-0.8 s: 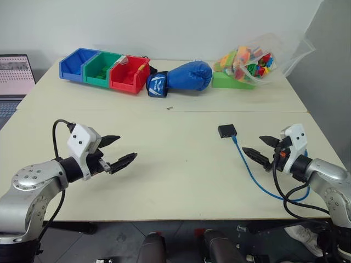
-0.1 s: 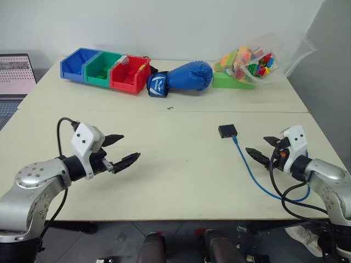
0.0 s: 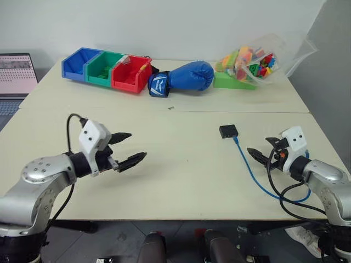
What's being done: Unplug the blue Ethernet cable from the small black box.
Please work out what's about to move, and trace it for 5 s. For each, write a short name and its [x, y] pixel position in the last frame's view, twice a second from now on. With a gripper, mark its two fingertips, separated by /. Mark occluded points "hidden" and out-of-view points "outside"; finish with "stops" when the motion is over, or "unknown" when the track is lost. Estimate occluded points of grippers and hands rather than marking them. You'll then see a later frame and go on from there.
small black box: [227, 131] [227, 131] [227, 131] [227, 132] [211, 136] [184, 142] [171, 145] [171, 146] [170, 149] [172, 155] [173, 161]
blue Ethernet cable: [273, 176] [273, 176] [273, 176] [274, 176] [270, 174] [257, 165] [249, 160] [248, 160] [247, 162] [247, 165] [248, 167]
left gripper: [132, 134]/[147, 153] [168, 141]/[175, 165] [172, 140]/[179, 164] [173, 138]/[180, 163] [165, 134]/[173, 154] [164, 136]/[171, 152] [169, 141]/[174, 152] [172, 144]/[175, 149] [172, 148]/[174, 152] [173, 156]/[174, 160] [174, 161]/[175, 165]
right gripper: [265, 138]/[247, 148] [248, 140]/[229, 146] [241, 139]/[229, 142] [237, 139]/[231, 141] [223, 138]/[220, 141] [197, 135]/[197, 141] [184, 135]/[185, 142] [184, 135]/[184, 142] [186, 138]/[187, 154] [189, 138]/[188, 158] [187, 142]/[185, 157]

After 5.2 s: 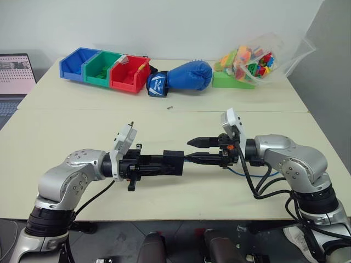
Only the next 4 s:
small black box: [173, 163] [173, 163] [173, 162] [171, 161] [163, 159] [155, 154] [139, 133] [114, 116] [110, 127]
blue Ethernet cable: [248, 167] [248, 167] [248, 167] [247, 171] [251, 170] [257, 155] [264, 155] stops
left gripper: [174, 163]/[175, 168] [174, 163]/[175, 168] [174, 162]/[174, 167] [172, 162]/[172, 166] [165, 160]/[165, 164] [157, 154]/[159, 158] [138, 133]/[143, 137] [109, 118]/[120, 121] [101, 135]/[120, 139]
right gripper: [186, 143]/[184, 157] [185, 151]/[184, 164] [185, 153]/[184, 160] [189, 155]/[189, 160] [201, 145]/[200, 148] [218, 114]/[215, 116] [208, 115]/[203, 124] [184, 118]/[177, 136] [184, 127]/[177, 145]

